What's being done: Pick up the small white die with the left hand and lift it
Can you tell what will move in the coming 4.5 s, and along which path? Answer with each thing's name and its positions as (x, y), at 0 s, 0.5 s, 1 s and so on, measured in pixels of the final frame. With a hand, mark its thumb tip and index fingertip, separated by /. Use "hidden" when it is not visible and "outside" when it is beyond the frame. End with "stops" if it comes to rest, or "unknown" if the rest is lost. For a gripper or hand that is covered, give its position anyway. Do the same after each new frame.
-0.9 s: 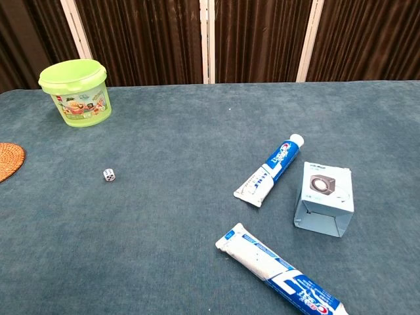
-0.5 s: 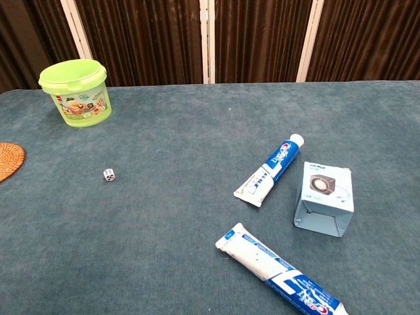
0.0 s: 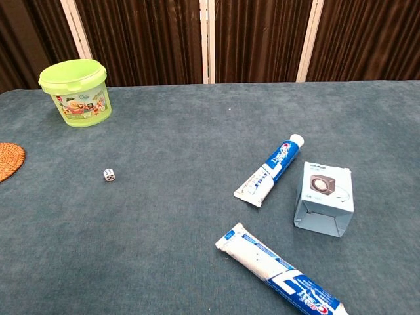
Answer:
small white die: (109, 175) (109, 175) (109, 175) (109, 175) (109, 175) (108, 175) (107, 162) (127, 130) (166, 165) (167, 176)
left robot hand: outside (7, 166)/(45, 135) (58, 172)/(88, 149) (92, 176)/(117, 160) (100, 178)/(121, 165) (102, 178)/(115, 171) (102, 165)/(113, 159) (122, 134)/(133, 125) (145, 112)/(165, 80) (102, 114)/(127, 55)

